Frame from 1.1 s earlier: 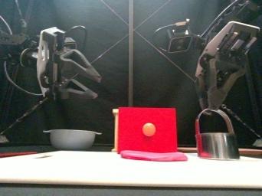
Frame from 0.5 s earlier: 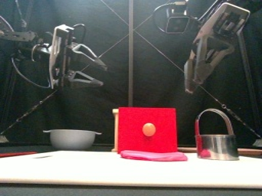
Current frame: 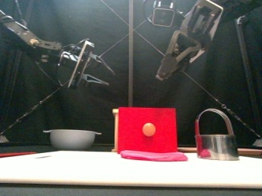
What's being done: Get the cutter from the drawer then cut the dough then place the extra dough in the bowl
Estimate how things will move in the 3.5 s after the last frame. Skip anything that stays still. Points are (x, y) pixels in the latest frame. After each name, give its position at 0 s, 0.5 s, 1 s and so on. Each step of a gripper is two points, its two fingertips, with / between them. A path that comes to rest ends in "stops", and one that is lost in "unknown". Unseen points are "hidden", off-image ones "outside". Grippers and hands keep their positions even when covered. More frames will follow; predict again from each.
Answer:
robot's left gripper: (104, 84)/(112, 69) (117, 109)/(128, 97) (127, 119)/(139, 108) (125, 123)/(137, 113) (124, 124)/(137, 114) (123, 125)/(136, 115) stops
robot's right gripper: (162, 61)/(158, 74) (145, 81)/(144, 86) (148, 96)/(147, 100) (150, 106)/(149, 109) (147, 108)/(146, 111) (142, 108)/(142, 111) (134, 109)/(134, 111) (130, 112)/(131, 113)

